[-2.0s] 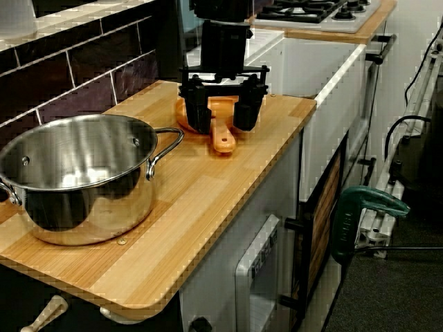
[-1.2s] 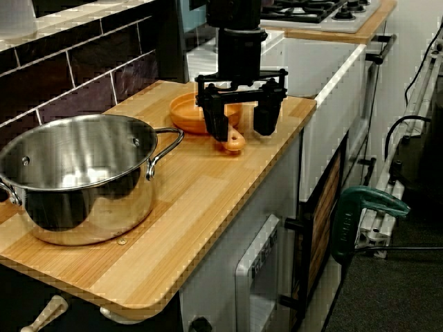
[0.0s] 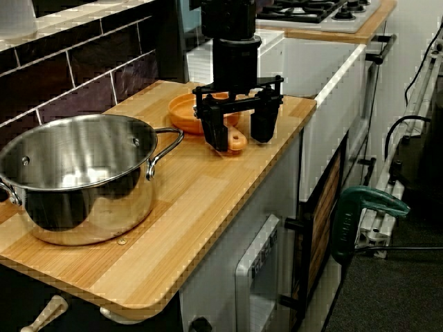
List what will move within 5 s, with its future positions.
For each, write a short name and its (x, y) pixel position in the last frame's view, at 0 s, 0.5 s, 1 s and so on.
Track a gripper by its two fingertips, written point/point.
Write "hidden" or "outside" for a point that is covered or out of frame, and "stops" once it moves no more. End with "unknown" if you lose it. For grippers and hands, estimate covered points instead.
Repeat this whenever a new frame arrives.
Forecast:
orange frying pan: (208, 117) (208, 116) (207, 109) (204, 91) (200, 73) (180, 74) (170, 72) (174, 68) (179, 63) (177, 68) (176, 74)
black robot gripper: (221, 149)/(261, 141) (225, 150)/(256, 144) (226, 144)/(253, 138) (223, 125)/(251, 118) (220, 107)/(250, 99) (200, 113)/(234, 101) (191, 115)/(226, 98) (197, 110)/(231, 87) (203, 105)/(236, 77) (204, 102)/(235, 72) (205, 100)/(235, 70)

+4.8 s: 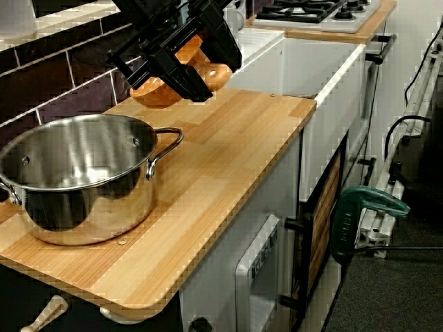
orange frying pan: (176, 71) (175, 78) (172, 81) (168, 83) (160, 87) (179, 56) (216, 1) (225, 1) (233, 1) hidden hidden
black robot gripper: (204, 100)/(235, 70) (203, 101)/(234, 71) (196, 103)/(229, 77) (188, 106)/(225, 83) (180, 109)/(219, 90) outside outside outside (280, 11)/(302, 7) outside outside

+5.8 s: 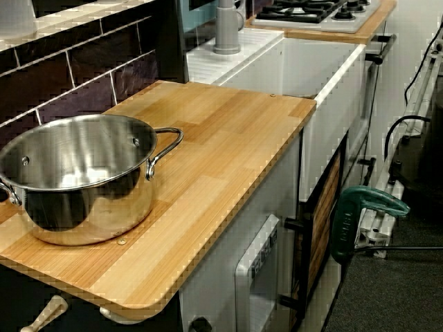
orange frying pan: hidden hidden hidden hidden (211, 31) (211, 72) (211, 113) (212, 115) stops
black robot gripper: outside outside outside outside (240, 42)/(270, 37) (238, 88)/(266, 84) (235, 135)/(262, 131) (220, 128)/(249, 120) (206, 121)/(235, 109) (192, 117)/(223, 103) (184, 126)/(214, 110)

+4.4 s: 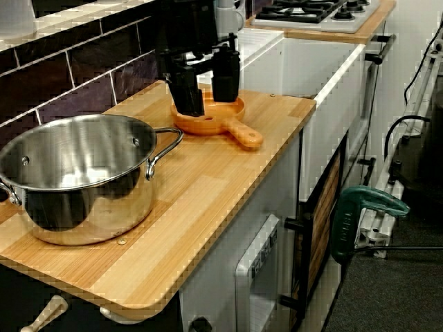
orange frying pan: (213, 117) (213, 117) (213, 117) (218, 110) (226, 97) (234, 85) (239, 65) (237, 36) (226, 13) hidden hidden
black robot gripper: (194, 116)/(225, 101) (186, 124)/(215, 109) (178, 133)/(206, 117) (181, 128)/(205, 112) (191, 114)/(209, 100) (201, 100)/(214, 88) (205, 79)/(215, 68) (198, 49)/(208, 38) (186, 19)/(195, 12) outside outside

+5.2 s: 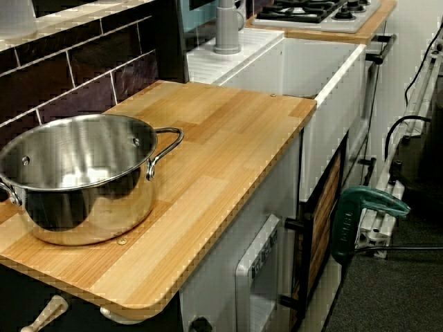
orange frying pan: hidden hidden (221, 37) (223, 47) (226, 64) (225, 84) (219, 101) (213, 115) stops
black robot gripper: outside outside (184, 50)/(196, 39) (185, 56)/(197, 48) (186, 66)/(199, 63) (186, 85)/(198, 81) (181, 98)/(203, 95) (181, 106)/(213, 104) (200, 105)/(238, 101) (220, 103)/(263, 97) (226, 103)/(269, 97)

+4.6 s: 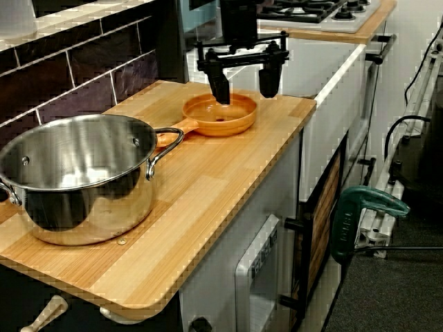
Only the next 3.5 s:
orange frying pan: (213, 117) (213, 117) (213, 117) (213, 117) (213, 117) (210, 95) (207, 72) (204, 55)
black robot gripper: (224, 103)/(269, 97) (226, 103)/(269, 97) (229, 102)/(269, 98) (236, 107)/(266, 105) (246, 116)/(262, 117) (246, 92)/(261, 92) (245, 68)/(260, 67) (244, 48)/(259, 47)

